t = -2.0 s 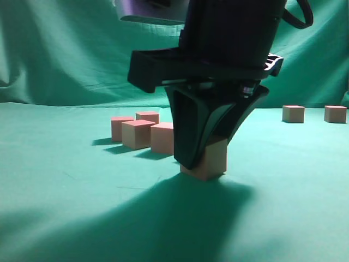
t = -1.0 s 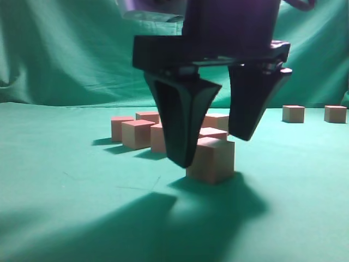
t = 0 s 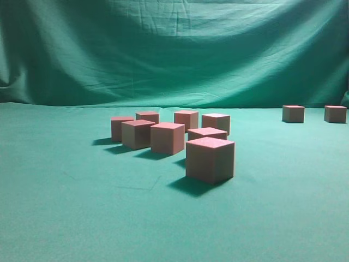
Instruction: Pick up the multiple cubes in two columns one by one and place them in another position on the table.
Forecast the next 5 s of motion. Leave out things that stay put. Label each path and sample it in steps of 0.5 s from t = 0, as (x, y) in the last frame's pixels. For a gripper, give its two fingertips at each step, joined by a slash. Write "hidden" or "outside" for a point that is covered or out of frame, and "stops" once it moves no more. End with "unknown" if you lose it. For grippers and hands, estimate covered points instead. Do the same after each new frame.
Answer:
pink cube: (293, 114) (293, 114) (293, 114) (294, 114) (294, 114) (294, 114) hidden hidden hidden hidden (142, 112)
black gripper: outside outside (282, 82)/(323, 79) (283, 92)/(318, 89) (285, 108)/(309, 106) (286, 118)/(304, 116) outside outside outside outside (128, 126)/(153, 112)

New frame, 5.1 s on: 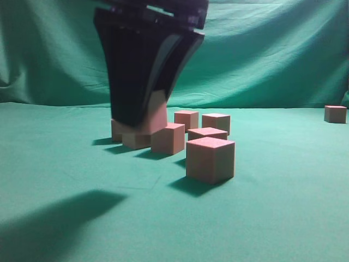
pink cube: (142, 112) (141, 129) (140, 146) (139, 163) (139, 166) stops
black gripper: (128, 126)/(153, 112) (127, 144)/(151, 129) (126, 161)/(149, 146) (125, 179)/(147, 163) (97, 168)/(148, 129) outside outside outside (316, 72)/(348, 70) (317, 102)/(348, 100) (320, 115)/(348, 114)

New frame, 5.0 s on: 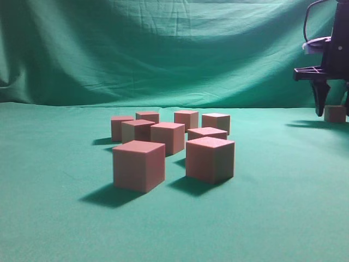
pink cube: (335, 114) (332, 99) hidden hidden hidden (53, 16) (75, 91) (86, 139) (86, 154) (85, 155) (85, 158)
black gripper: (320, 116)/(348, 115) (322, 104)/(344, 103) outside outside outside outside (60, 115)/(104, 111) (70, 153)/(111, 144) (70, 169)/(110, 157) (68, 170)/(109, 158) (62, 170)/(112, 156)

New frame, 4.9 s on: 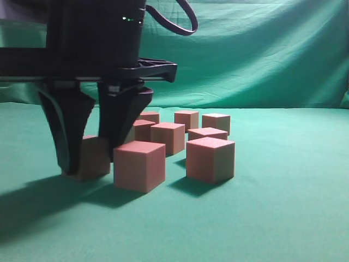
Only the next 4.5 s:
black gripper: (69, 174)/(110, 162) (28, 147)/(123, 126) outside outside outside outside outside outside outside outside

